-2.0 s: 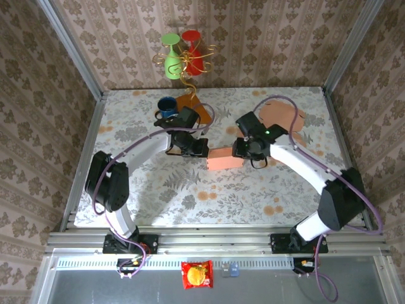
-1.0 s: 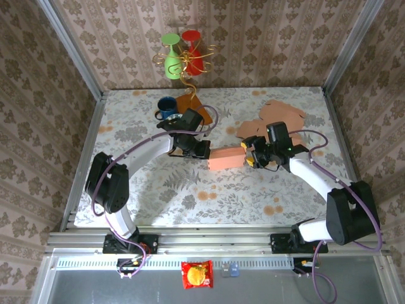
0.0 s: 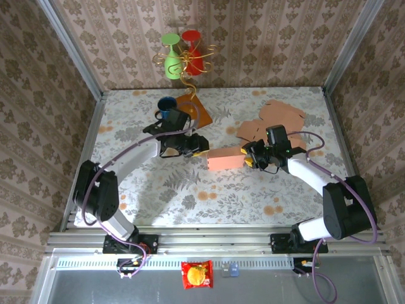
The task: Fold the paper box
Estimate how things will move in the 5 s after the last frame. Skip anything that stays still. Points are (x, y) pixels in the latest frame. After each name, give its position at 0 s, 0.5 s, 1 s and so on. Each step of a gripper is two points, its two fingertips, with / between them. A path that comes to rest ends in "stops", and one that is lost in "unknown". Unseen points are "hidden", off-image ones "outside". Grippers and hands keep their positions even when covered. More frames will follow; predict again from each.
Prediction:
pink folded paper box: (225, 158) (226, 158) (226, 158) (227, 160) (227, 165) (225, 172) (224, 174) (212, 171) (185, 168) (167, 166) (163, 166)
robot's left gripper: (203, 152)/(208, 149) (203, 159)/(208, 157) (205, 160)/(208, 158) (206, 161)/(209, 160) (204, 171)/(207, 171) (202, 170)/(207, 170) (187, 153)/(197, 154) (179, 161)/(188, 163) (166, 162)/(175, 163) (163, 165)/(172, 166) (176, 159)/(184, 160)
robot's right gripper: (243, 151)/(246, 160) (242, 152)/(246, 160) (242, 152)/(246, 160) (246, 144)/(252, 155) (246, 155)/(253, 165) (247, 173)/(255, 182) (238, 178)/(246, 185) (232, 176)/(238, 179) (197, 169)/(202, 171) (175, 166)/(182, 169) (206, 138)/(214, 143)

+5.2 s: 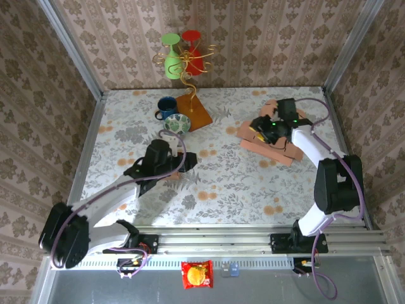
pink paper box with flaps: (274, 132) (271, 134) (247, 151) (247, 155) (247, 155) (248, 155) (247, 152) (245, 148) (246, 145) (247, 142) (247, 141)
robot's left gripper: (188, 156)/(196, 156) (207, 152)/(214, 152) (204, 153)/(211, 150) (210, 166)/(215, 158) (212, 170)/(215, 162) (214, 167)/(215, 162) (214, 162)/(214, 162) (214, 159)/(214, 158) (218, 148)/(218, 148) stops
robot's right gripper: (250, 128)/(256, 135) (263, 134)/(268, 142) (239, 155)/(246, 161) (242, 148)/(249, 155) (248, 152)/(254, 161) (248, 152)/(254, 161) (250, 161)/(255, 170) (250, 167)/(254, 178) (247, 165)/(249, 181) (244, 159)/(245, 175) (247, 155)/(247, 164)

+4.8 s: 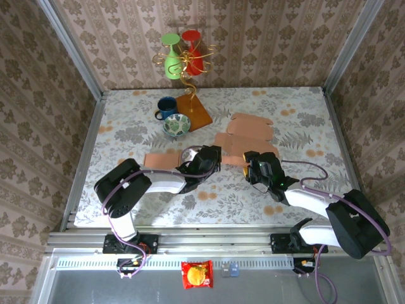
pink paper box with flaps: (247, 142) (247, 139) (248, 136) (251, 134) (255, 132) (262, 141) (266, 154) (254, 153) (249, 151) (248, 153) (247, 155)
robot's left gripper: (220, 148)/(220, 148) (220, 148)/(220, 148) (221, 149)/(221, 149) (222, 150)/(221, 147) (217, 149)/(217, 140) (194, 145)/(198, 137) (192, 142)/(197, 136) (200, 141)/(208, 138) (194, 147)/(201, 145) (190, 156)/(196, 155) (198, 158)/(204, 160)
robot's right gripper: (245, 155)/(245, 167) (250, 155)/(250, 159) (252, 152)/(252, 153) (254, 149)/(254, 150) (261, 135)/(261, 135) (267, 126)/(267, 127) (268, 127)/(268, 128) (252, 123)/(252, 124) (243, 127)/(243, 127) (237, 134)/(237, 135) (237, 137)/(237, 137)

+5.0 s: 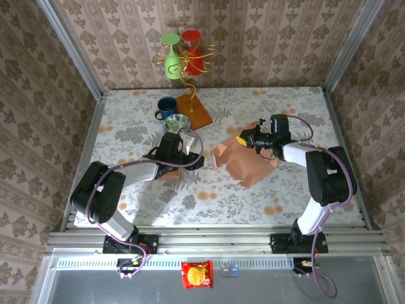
robot's left gripper: (198, 158)/(204, 160) (207, 156)/(212, 160) (216, 153)/(219, 156) (221, 154)/(223, 158) (222, 153)/(227, 157) (220, 153)/(225, 157) (218, 152)/(225, 156) (217, 152)/(224, 154) (218, 151)/(223, 153) (218, 150)/(221, 151) (219, 149)/(222, 150)

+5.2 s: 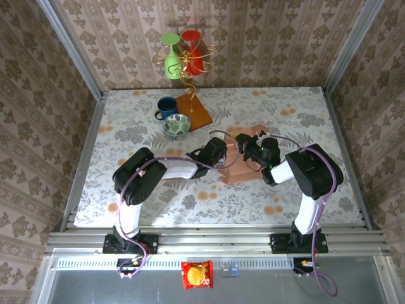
pink paper box with flaps: (244, 155) (241, 157) (237, 152) (234, 142) (234, 136) (233, 131) (233, 128) (231, 133) (227, 139) (223, 144) (221, 146)
robot's left gripper: (219, 149)/(220, 149) (218, 149)/(218, 149) (215, 145)/(215, 145) (211, 138)/(211, 138) (213, 136)/(213, 136) (217, 137)/(217, 137) (220, 136)/(220, 135) (222, 137)/(222, 137) (215, 141)/(215, 141) (206, 141)/(206, 141) (204, 142)/(204, 142)
robot's right gripper: (233, 137)/(233, 137) (230, 138)/(230, 143) (250, 120)/(253, 132) (273, 120)/(277, 130) (264, 119)/(267, 126) (261, 115)/(262, 124) (254, 115)/(255, 125) (248, 112)/(249, 121) (251, 116)/(254, 124) (261, 109)/(265, 113) (246, 121)/(250, 123)

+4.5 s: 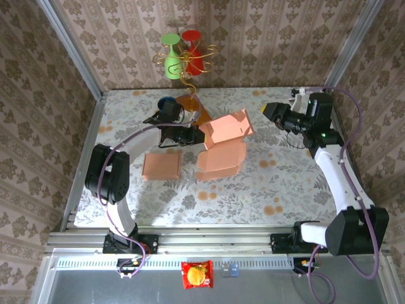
pink paper box with flaps: (223, 144) (221, 146) (219, 147) (220, 148) (224, 150) (229, 154) (230, 158) (231, 163) (232, 167) stops
robot's left gripper: (206, 141)/(206, 141) (204, 142)/(204, 142) (203, 143)/(204, 143) (203, 142)/(203, 142) (207, 144)/(207, 144) (209, 146)/(210, 146) (212, 149)/(212, 149) (214, 152)/(214, 152) (214, 158)/(214, 158) stops
robot's right gripper: (261, 109)/(265, 113) (245, 121)/(250, 123) (241, 126)/(245, 127) (240, 129)/(244, 130) (241, 133)/(246, 133) (242, 136)/(249, 136) (249, 141)/(250, 140) (251, 144)/(252, 144) (251, 151)/(252, 151) stops

